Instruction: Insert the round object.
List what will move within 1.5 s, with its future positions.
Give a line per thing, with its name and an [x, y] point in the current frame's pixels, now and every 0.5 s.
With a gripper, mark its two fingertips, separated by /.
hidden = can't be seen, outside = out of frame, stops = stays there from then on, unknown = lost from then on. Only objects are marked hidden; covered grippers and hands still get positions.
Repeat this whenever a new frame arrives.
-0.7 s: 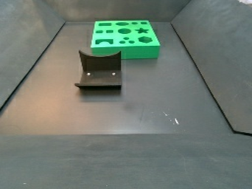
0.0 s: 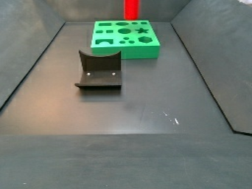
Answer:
red cylinder peg: [132, 6] [129, 12] [124, 15] [124, 18]
robot gripper: outside outside [115, 5]/[132, 5] [115, 11]/[132, 11]

